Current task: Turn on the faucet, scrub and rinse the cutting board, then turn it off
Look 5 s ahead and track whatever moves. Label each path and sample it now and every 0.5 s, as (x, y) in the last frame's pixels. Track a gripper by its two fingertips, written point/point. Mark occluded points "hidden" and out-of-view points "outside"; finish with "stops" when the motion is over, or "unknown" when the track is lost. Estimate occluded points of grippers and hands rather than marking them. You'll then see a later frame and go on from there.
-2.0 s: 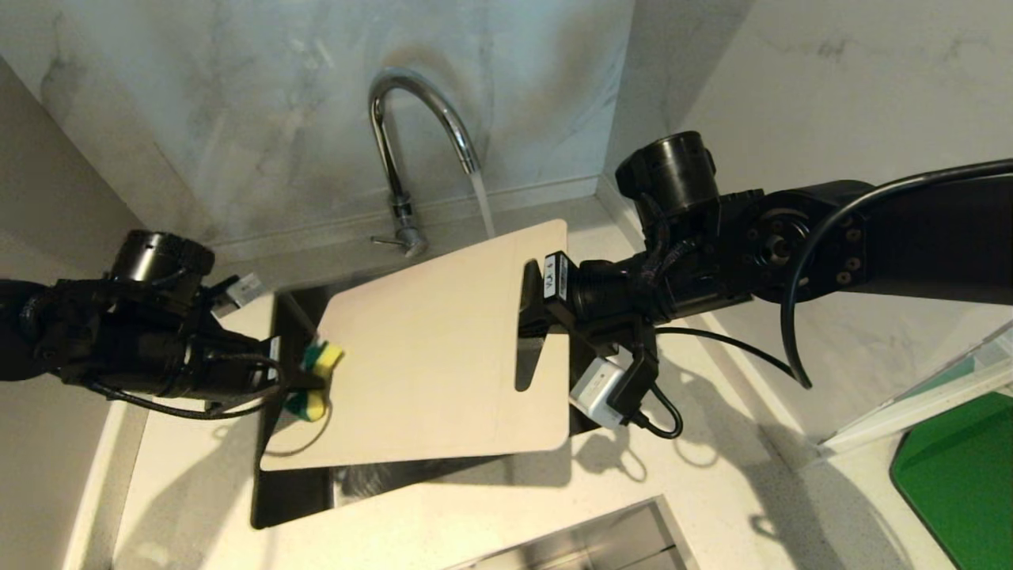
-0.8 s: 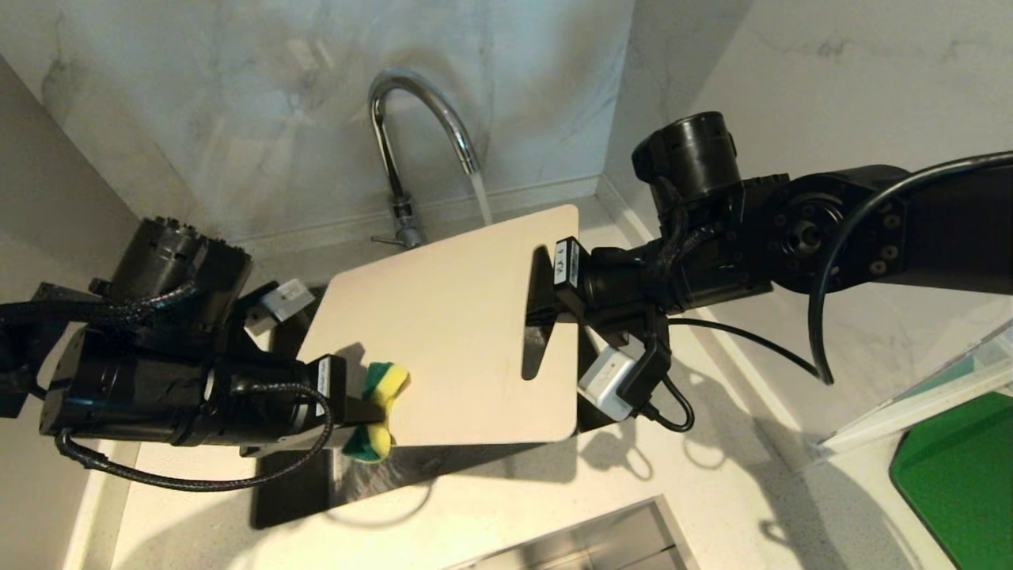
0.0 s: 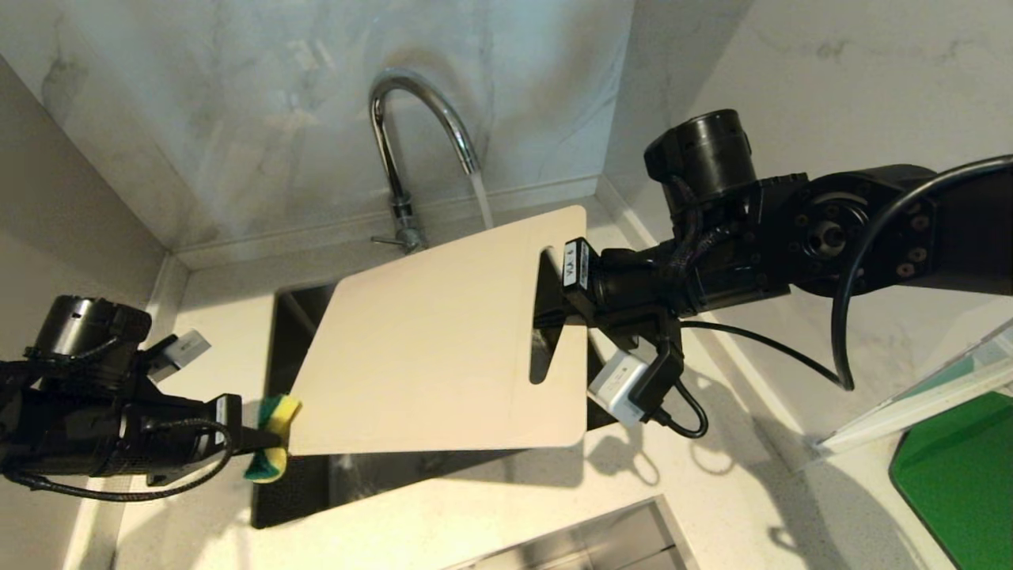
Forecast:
beige cutting board: (449, 339) (448, 330) (458, 306) (454, 323) (459, 336) (503, 363) (548, 389) (600, 410) (660, 424) (700, 437) (717, 445)
yellow and green sponge: (272, 439) (266, 443) (318, 384) (351, 351) (336, 322) (301, 323) (267, 325) (250, 333) (254, 348) (260, 354) (262, 357)
robot's left gripper: (270, 449)/(271, 449) (271, 447)/(272, 447) (330, 378)/(331, 378) (359, 366)/(360, 366) (331, 325)/(333, 324) (258, 306)/(259, 305) (250, 323)/(252, 323) (253, 345)/(254, 345) (257, 363)/(258, 363) (260, 366)/(262, 365) (267, 371)/(268, 370)
robot's right gripper: (529, 320)/(524, 316) (531, 317)/(526, 313) (532, 319)/(527, 315) (532, 322)/(527, 318) (538, 328)/(533, 323) (560, 354)/(555, 348) (616, 414)/(612, 407) (687, 451)/(685, 442) (746, 464)/(744, 455) (769, 488)/(767, 479) (784, 493)/(782, 484)

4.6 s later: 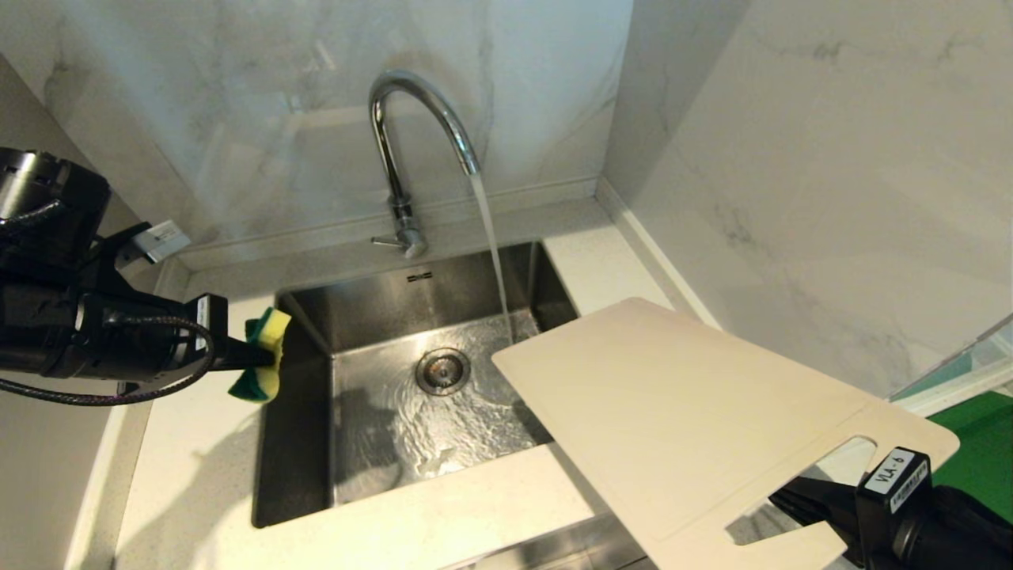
beige cutting board: (706, 437) (720, 447) (732, 457) (734, 459) (735, 456) (725, 440) (716, 425) (694, 393) (647, 329) (612, 361) (587, 350)
yellow and green sponge: (261, 355) (262, 357) (263, 359) (263, 359) (263, 359) (265, 357) (268, 355) (271, 353) (277, 353) (280, 355) (285, 345)
robot's left gripper: (262, 367)/(263, 366) (267, 371)/(269, 371) (265, 371)/(266, 370) (263, 371)/(265, 370) (264, 370)/(266, 370) (264, 371)/(266, 371) (265, 371)/(266, 371) (271, 366)/(272, 366) (278, 363)/(279, 363) (282, 364)/(283, 364) (285, 354)/(286, 353)
robot's right gripper: (773, 487)/(771, 478) (785, 497)/(783, 488) (788, 507)/(786, 498) (788, 506)/(785, 497) (790, 507)/(788, 498) (788, 500)/(786, 491) (785, 495)/(783, 486) (762, 426)/(759, 418) (710, 358)/(707, 351) (679, 380)/(675, 373) (658, 356)/(654, 350)

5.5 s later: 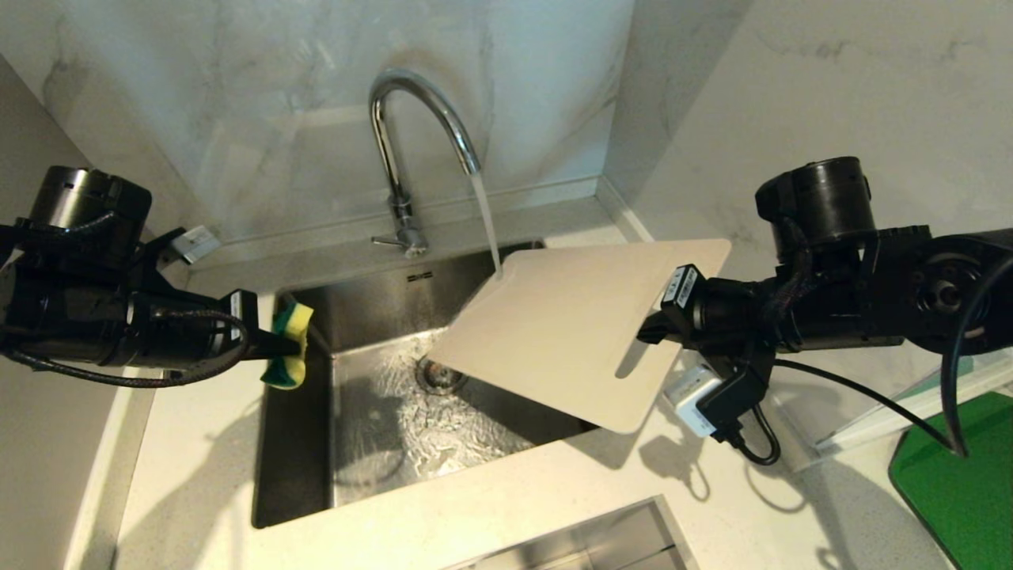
beige cutting board: (575, 326) (564, 325) (554, 325) (544, 346) (510, 370) (445, 382) (423, 394) (426, 397) (432, 399) (442, 402) (445, 402)
yellow and green sponge: (288, 345) (292, 349) (292, 352) (287, 347) (284, 338) (285, 320) (332, 281) (380, 294) (385, 316) (365, 322) (335, 323)
robot's left gripper: (289, 356)/(290, 355) (293, 362)/(294, 361) (293, 362)/(294, 361) (290, 359)/(291, 358) (283, 348)/(284, 347) (286, 337)/(288, 336) (330, 280)/(331, 280) (388, 309)/(389, 309) (382, 331)/(383, 331) (358, 334)/(359, 334) (322, 335)/(323, 335)
robot's right gripper: (642, 335)/(638, 330) (628, 327)/(624, 322) (616, 333)/(611, 329) (613, 355)/(608, 350) (590, 369)/(585, 365) (528, 381)/(523, 377) (515, 391)/(510, 387) (516, 391)/(511, 387) (521, 394)/(516, 390) stops

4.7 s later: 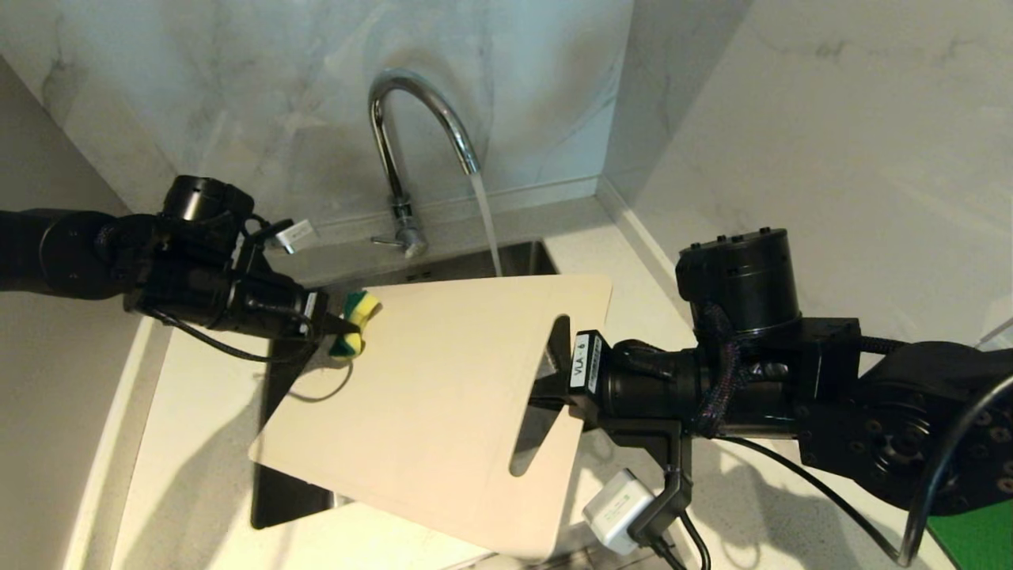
beige cutting board: (446, 404) (444, 401) (438, 407) (441, 417) (453, 424) (458, 427) (453, 425) (458, 420) (460, 418) (468, 413) (471, 412)
yellow and green sponge: (356, 325) (317, 322) (337, 300) (362, 306) (364, 314) (334, 317) (345, 306) (376, 348) (357, 366) (296, 362) (301, 390)
robot's left gripper: (347, 335)/(348, 335) (305, 333)/(306, 333) (340, 314)/(341, 314) (358, 311)/(359, 311) (365, 326)/(366, 326) (328, 324)/(329, 324) (334, 314)/(335, 314) (377, 352)/(378, 352) (357, 377)/(358, 377) (291, 370)/(292, 370) (292, 363)/(293, 363)
robot's right gripper: (524, 394)/(520, 390) (525, 390)/(521, 386) (527, 395)/(522, 391) (537, 410)/(532, 406) (541, 412)/(537, 408) (543, 414)/(538, 410) (544, 416)/(539, 412) (546, 413)/(542, 409) (552, 410)/(547, 406) (556, 402)/(552, 397) (560, 412)/(556, 407)

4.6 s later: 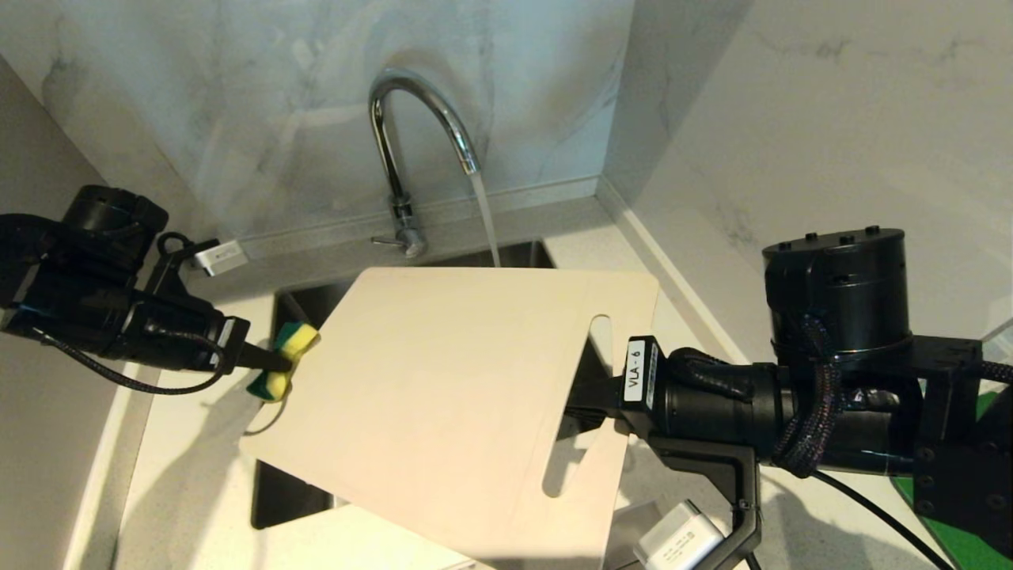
beige cutting board: (470, 412) (471, 412) (471, 413) (477, 413) (483, 409) (498, 411) (542, 402) (603, 400) (670, 407) (715, 412) (715, 435)
yellow and green sponge: (283, 361) (306, 398) (328, 435) (324, 463) (286, 447) (259, 414) (245, 365) (247, 348) (257, 353) (266, 358) (282, 362)
robot's left gripper: (281, 371)/(282, 371) (302, 361)/(303, 362) (353, 424)/(354, 425) (318, 475)/(319, 476) (283, 450)/(284, 450) (256, 438)/(257, 438) (247, 361)/(248, 361) (243, 357)/(244, 357) (255, 364)/(256, 364) (266, 368)/(267, 368) (281, 371)/(282, 370)
robot's right gripper: (558, 402)/(553, 398) (560, 412)/(556, 408) (560, 410)/(556, 406) (566, 406)/(561, 402) (572, 402)/(568, 398) (585, 409)/(580, 404) (626, 414)/(622, 409) (706, 421)/(703, 413) (741, 447)/(740, 438) (770, 450)/(768, 442) (774, 462)/(772, 453)

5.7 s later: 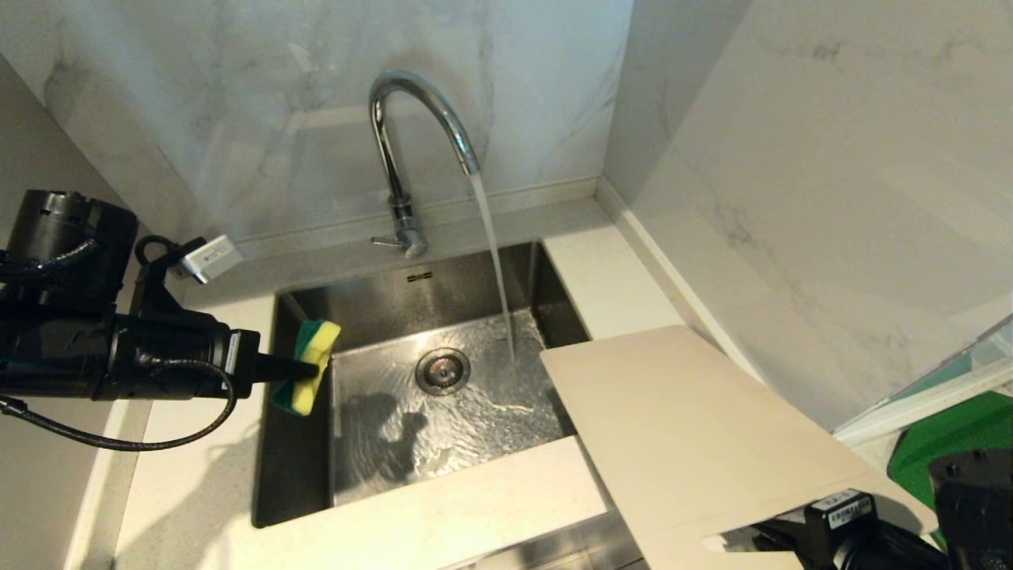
beige cutting board: (715, 472) (689, 478) (662, 484) (652, 482) (647, 478) (643, 474) (646, 472) stops
yellow and green sponge: (307, 367) (328, 374) (350, 380) (361, 386) (368, 389) (376, 394) (383, 397) (386, 394) (386, 386) (375, 374) (364, 361)
robot's left gripper: (306, 377)/(307, 377) (320, 385)/(321, 385) (350, 389)/(351, 389) (355, 390)/(356, 390) (363, 395)/(364, 395) (373, 402)/(374, 402) (381, 403)/(382, 403) (384, 401)/(385, 401) (387, 395)/(388, 395) (373, 377)/(375, 376) (363, 371)/(364, 371)
robot's right gripper: (762, 545)/(759, 533) outside outside outside outside outside outside outside outside outside outside/(681, 504)

